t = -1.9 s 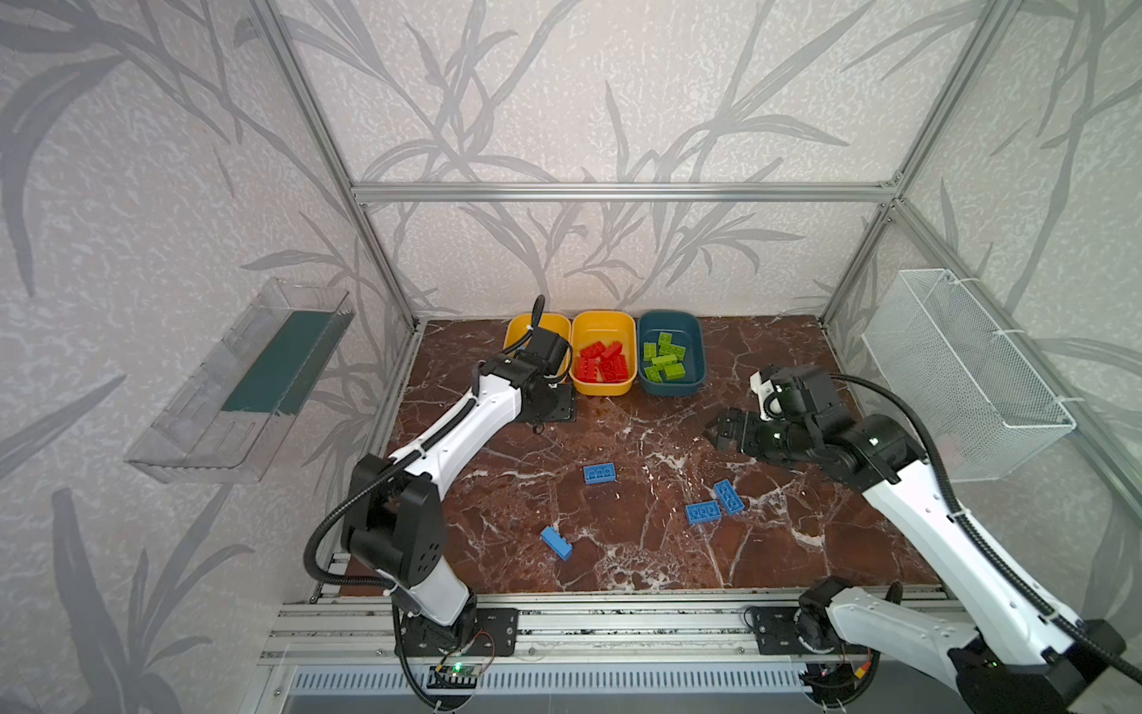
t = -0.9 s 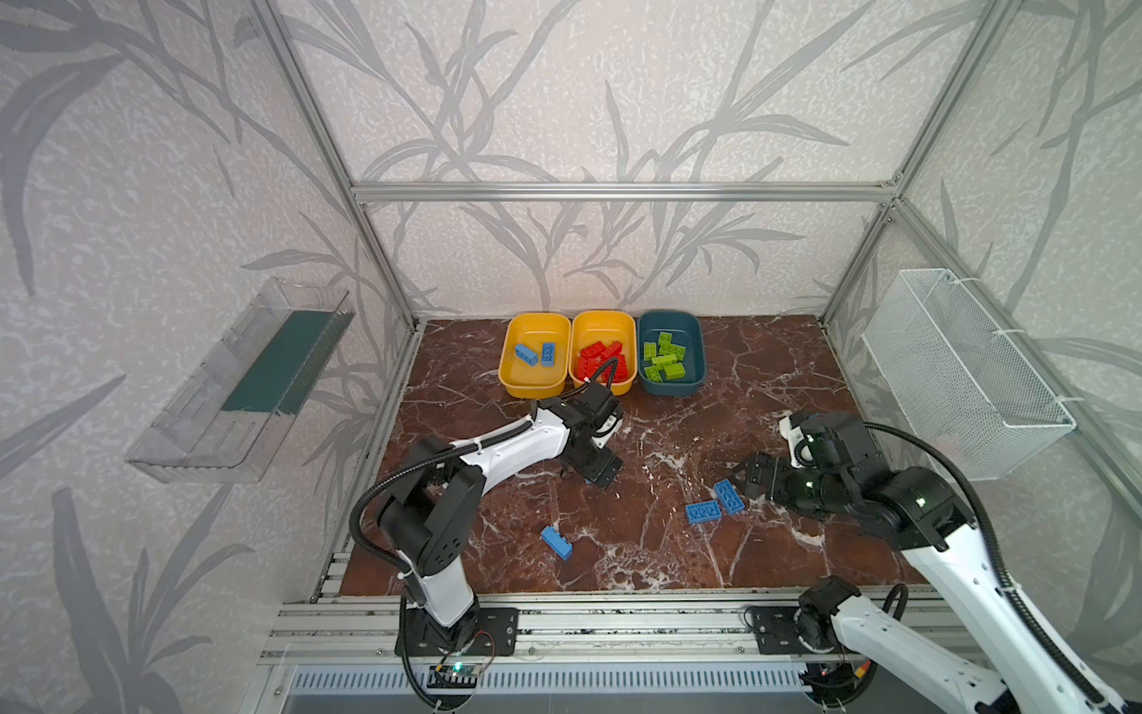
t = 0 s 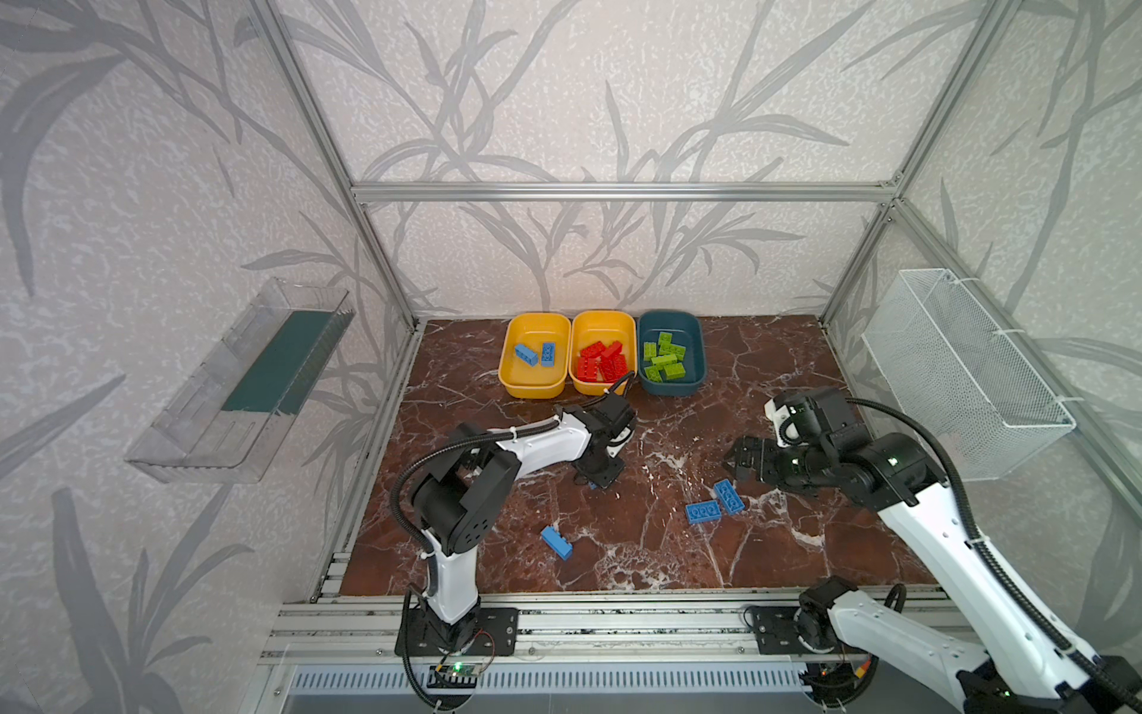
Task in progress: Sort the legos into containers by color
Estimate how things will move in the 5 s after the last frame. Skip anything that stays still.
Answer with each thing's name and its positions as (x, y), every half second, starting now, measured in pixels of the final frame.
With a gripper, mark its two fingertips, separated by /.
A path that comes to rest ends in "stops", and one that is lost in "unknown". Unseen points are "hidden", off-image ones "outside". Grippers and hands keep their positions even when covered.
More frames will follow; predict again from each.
narrow blue lego brick: (557, 541) (557, 541) (557, 541) (557, 541) (557, 541) (557, 541) (557, 541) (557, 541) (559, 544) (564, 521) (546, 445)
robot's left gripper: (597, 469)/(612, 481) (590, 465)/(599, 472) (562, 368)/(573, 372) (539, 344)/(549, 347) (523, 341)/(549, 341) (505, 409)/(531, 398) (511, 498)/(537, 480) (534, 540)/(559, 520) (543, 549)/(567, 531) (556, 541)/(564, 536) (536, 439)/(543, 434)
robot's right gripper: (723, 462)/(768, 473) (716, 447)/(759, 458) (709, 428)/(750, 440) (699, 403)/(738, 418) (706, 396)/(748, 410) (679, 420)/(722, 423) (662, 461)/(705, 455) (688, 489)/(732, 480) (699, 496)/(744, 489) (701, 498)/(747, 493) (700, 480)/(746, 474)

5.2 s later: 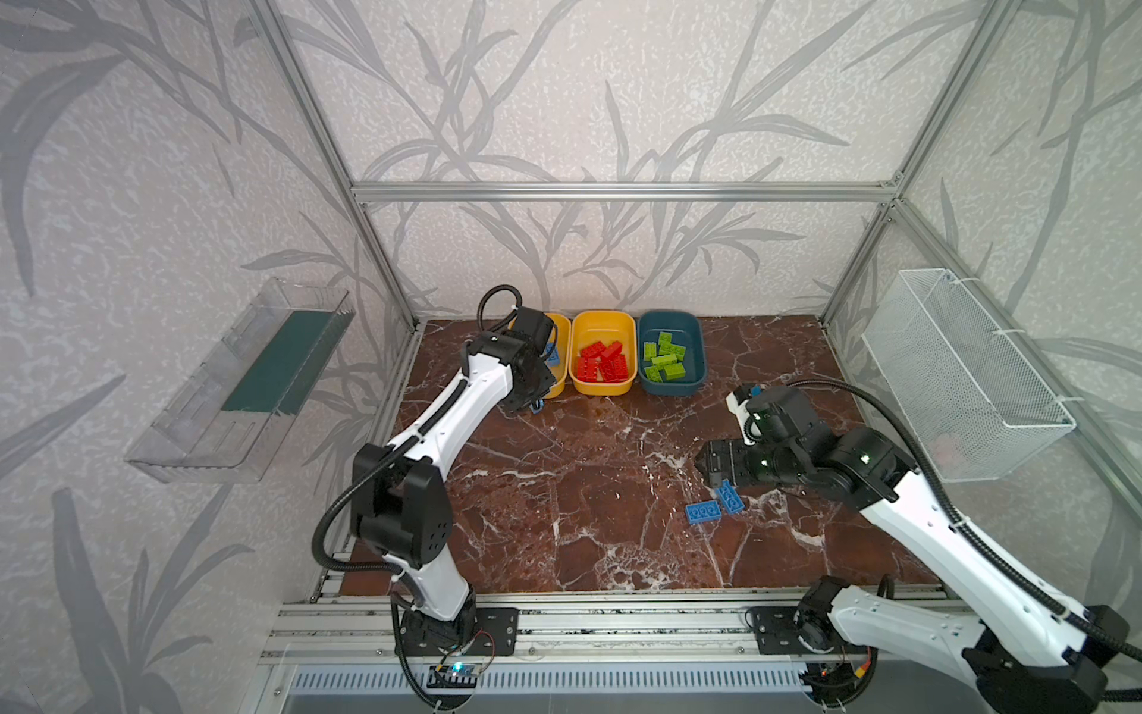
narrow blue lego brick: (534, 400) (537, 364) (546, 366) hidden (546, 366) (546, 366) (546, 366) (546, 366) (546, 366) (546, 366) hidden
robot's left gripper: (528, 398)/(535, 393) (534, 358)/(540, 354) (529, 362)/(549, 348) (558, 370)/(585, 362) (630, 445)/(662, 458) (676, 485)/(701, 514) (692, 499)/(713, 530) (697, 504)/(712, 526) (700, 504)/(707, 515) (641, 436)/(651, 443) (558, 356)/(569, 358)
robot's right gripper: (697, 462)/(742, 459) (682, 407)/(725, 411) (670, 389)/(712, 393) (691, 411)/(735, 415) (741, 481)/(789, 490) (757, 504)/(803, 525) (760, 496)/(804, 523) (765, 493)/(809, 522) (767, 487)/(810, 518) (753, 459)/(793, 488) (729, 414)/(767, 438)

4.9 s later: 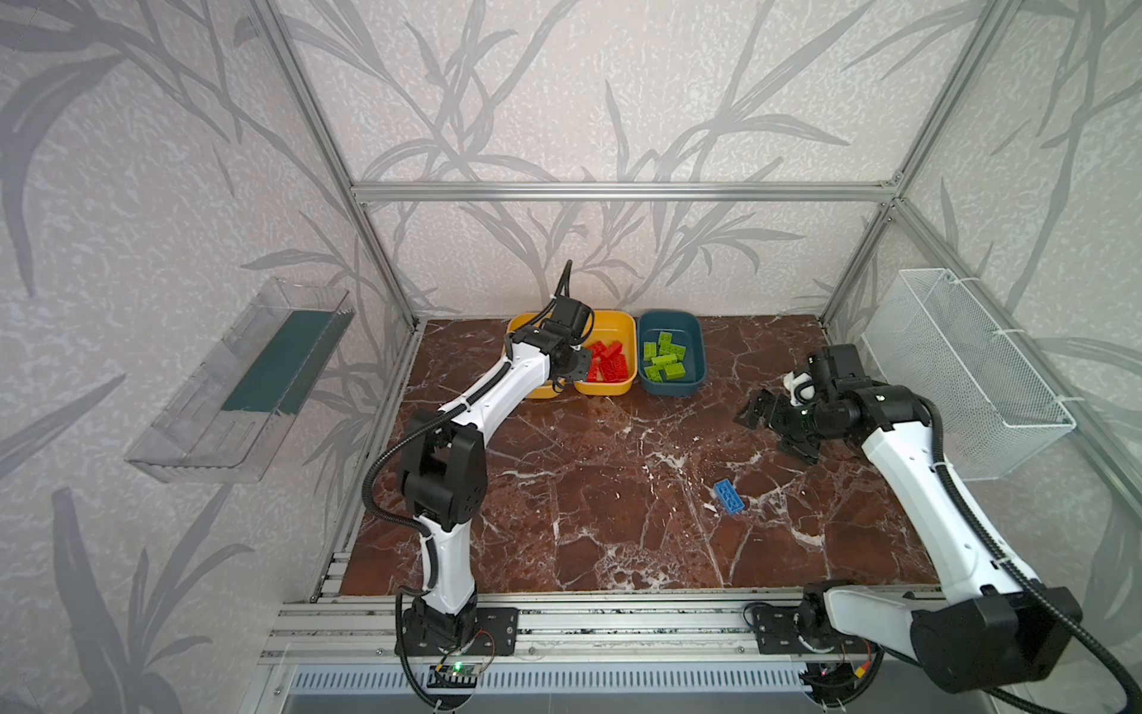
blue lego brick: (728, 496) (728, 496) (728, 496) (728, 496) (728, 496) (725, 499) (690, 489) (625, 432) (565, 378) (551, 370) (546, 375)
robot's left gripper: (567, 364)/(578, 366) (527, 339)/(538, 339) (518, 349)/(545, 348) (514, 353)/(544, 346) (517, 397)/(550, 389) (494, 422)/(529, 410) (468, 441)/(508, 427) (447, 448)/(488, 429) (453, 427)/(492, 407) (447, 423)/(486, 404) (444, 421)/(483, 401)
robot's right gripper: (734, 420)/(772, 446) (713, 399)/(752, 421) (699, 401)/(740, 418) (699, 463)/(743, 471) (704, 487)/(747, 492) (709, 498)/(732, 499) (686, 494)/(698, 493) (612, 427)/(623, 428) (556, 370)/(565, 371) (541, 364)/(549, 364) (530, 354)/(552, 352)

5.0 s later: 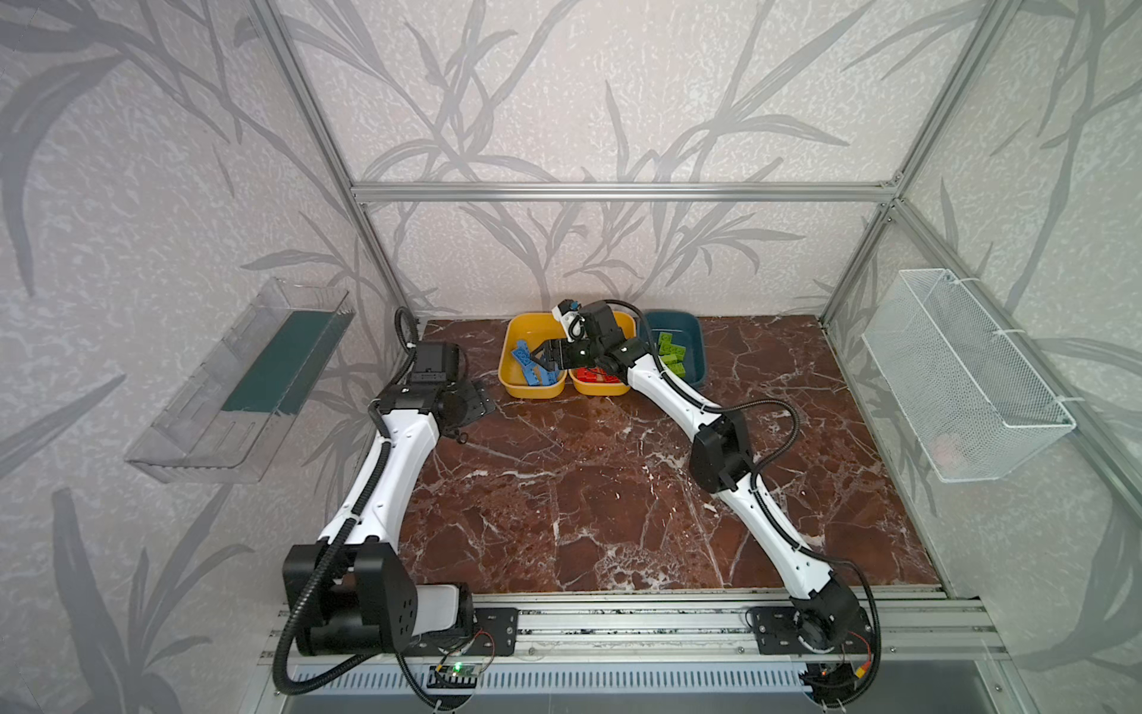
robot's left gripper: (444, 422)/(483, 401) (432, 419)/(473, 398) (418, 440)/(464, 420) (425, 436)/(471, 422) (432, 428)/(477, 418) (449, 427)/(490, 420) stops
robot's right gripper: (531, 355)/(552, 353) (529, 338)/(553, 332) (606, 393)/(636, 375) (704, 440)/(744, 426) (739, 412)/(783, 407) (729, 426)/(769, 420) stops

